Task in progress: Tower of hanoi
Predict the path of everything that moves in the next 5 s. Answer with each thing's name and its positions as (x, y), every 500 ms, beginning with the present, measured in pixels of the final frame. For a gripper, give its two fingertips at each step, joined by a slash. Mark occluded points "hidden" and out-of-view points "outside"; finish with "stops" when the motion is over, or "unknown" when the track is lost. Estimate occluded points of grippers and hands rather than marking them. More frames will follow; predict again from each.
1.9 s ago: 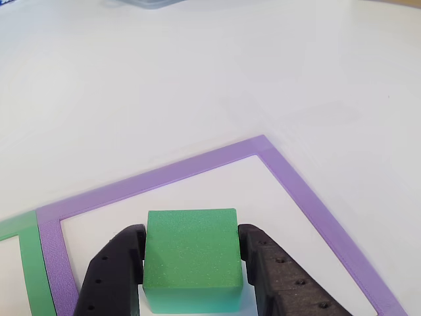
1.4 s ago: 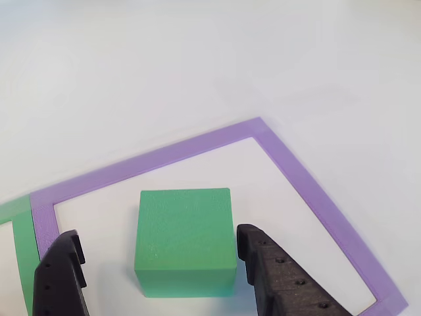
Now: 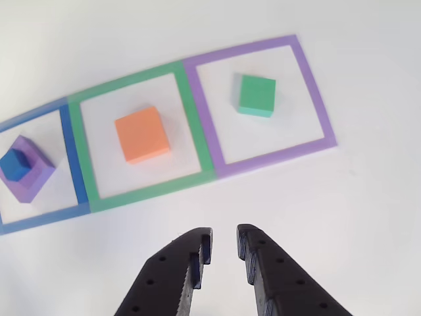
green cube: (257, 96) (330, 118) (399, 176) (418, 242) hidden hidden hidden hidden hidden hidden hidden
small blue cube: (15, 165) (56, 133) (88, 140) (135, 213) (156, 253) (150, 254) (151, 256) (183, 238) (194, 227) (200, 229) (206, 232)
orange cube: (143, 135) (207, 132) (272, 171) (333, 266) (381, 314) (409, 315) (420, 315) (420, 315) (420, 315) hidden hidden
black robot gripper: (208, 228)/(241, 226) (208, 228)/(241, 226) (208, 228)/(241, 226) (149, 228)/(241, 226) (81, 230)/(241, 226) (79, 230)/(241, 226) (80, 230)/(241, 226) (89, 229)/(241, 226) (114, 227)/(241, 226) (139, 226)/(243, 225) (164, 226)/(245, 225)

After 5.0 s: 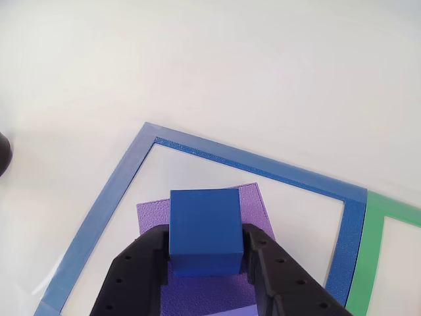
green cube: hidden hidden hidden (341, 189) (290, 138) (234, 153) (202, 225) (197, 242) (191, 259) (192, 261) (192, 264)
small blue cube: (206, 232) (206, 232) (206, 232) (206, 232) (206, 232) (206, 232) (206, 232) (206, 232) (206, 232) (204, 240) (202, 248)
orange cube: hidden hidden hidden (241, 191) (172, 165) (75, 224) (18, 303) (9, 309) (0, 315) (14, 315) (29, 315)

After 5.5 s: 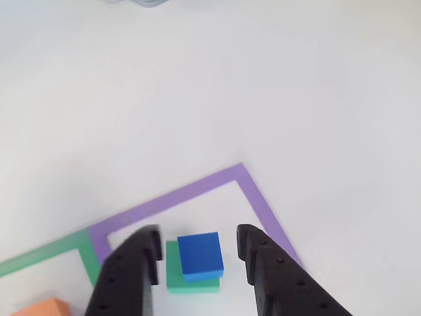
green cube: (192, 267) (252, 166) (277, 121) (282, 126) (308, 165) (343, 178) (381, 185) (410, 191) (415, 193) (419, 194) (420, 196)
small blue cube: (201, 257) (262, 160) (288, 115) (294, 117) (326, 147) (364, 153) (400, 156) (420, 163) (420, 166) (420, 168) (420, 170)
orange cube: (43, 315) (134, 207) (166, 149) (148, 164) (128, 215) (133, 229) (151, 234) (170, 238) (172, 239) (175, 240) (179, 237)
black robot gripper: (155, 226)/(241, 226) (201, 228)/(241, 226) (188, 227)/(241, 226) (88, 231)/(241, 226) (25, 242)/(241, 226) (15, 244)/(241, 226) (16, 244)/(241, 226) (27, 242)/(241, 226) (55, 235)/(241, 226) (81, 230)/(241, 226) (107, 227)/(243, 225)

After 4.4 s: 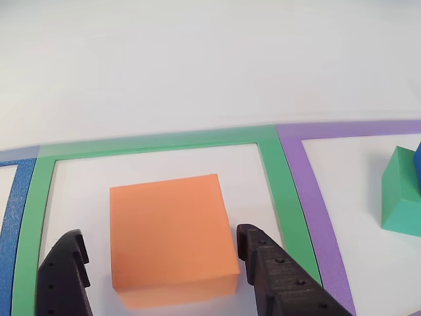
green cube: (418, 194) (419, 195) (392, 226) (361, 224) (367, 214) (382, 218) hidden hidden hidden hidden hidden
small blue cube: (420, 168) (420, 169) (410, 210) (382, 219) (381, 211) (395, 215) hidden hidden hidden hidden hidden
black robot gripper: (76, 230)/(241, 226) (102, 228)/(243, 225) (112, 226)/(243, 225) (112, 226)/(243, 225) (112, 226)/(243, 225) (112, 226)/(243, 225) (112, 226)/(244, 225) (112, 226)/(244, 225) (105, 227)/(244, 225) (96, 228)/(243, 225) (82, 229)/(242, 225)

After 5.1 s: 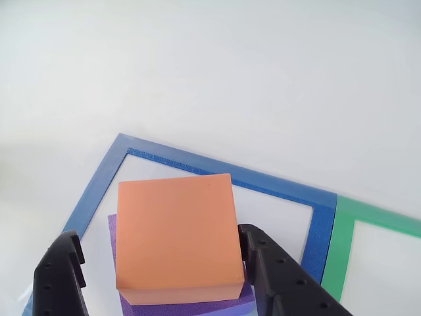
green cube: hidden hidden (374, 244) (300, 231) (226, 219) (167, 213) (164, 234) (164, 255) (175, 275) (186, 283) (191, 288)
small blue cube: hidden hidden (391, 243) (313, 226) (234, 209) (171, 198) (170, 212) (172, 228) (185, 247) (198, 255) (201, 259)
orange cube: (180, 240) (168, 296) (104, 218) hidden hidden hidden hidden hidden hidden hidden hidden
black robot gripper: (72, 231)/(241, 225) (100, 231)/(241, 226) (197, 229)/(241, 226) (151, 230)/(241, 226) (105, 231)/(241, 226) (68, 232)/(241, 226) (65, 232)/(241, 226) (64, 232)/(241, 226) (79, 230)/(241, 226) (119, 227)/(241, 226) (159, 226)/(241, 226)

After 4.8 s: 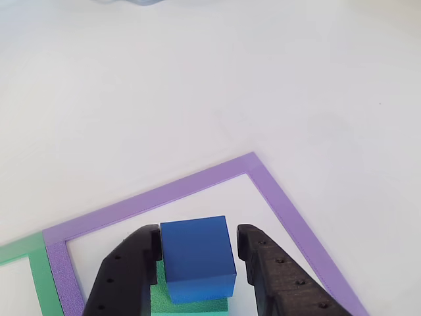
green cube: (187, 286) (198, 291) (232, 293) (267, 215) (303, 138) (344, 173) (386, 207) (413, 225) (417, 215) (411, 215) (346, 220)
small blue cube: (198, 259) (205, 258) (207, 258) (207, 258) (207, 258) (207, 258) (207, 258) (207, 258) (207, 259) (195, 268) (152, 271)
black robot gripper: (155, 226)/(241, 226) (164, 226)/(242, 226) (168, 226)/(242, 226) (168, 226)/(242, 226) (168, 226)/(242, 226) (168, 226)/(242, 226) (168, 226)/(242, 226) (160, 226)/(242, 226) (140, 226)/(242, 226) (116, 226)/(241, 226) (131, 228)/(241, 226)

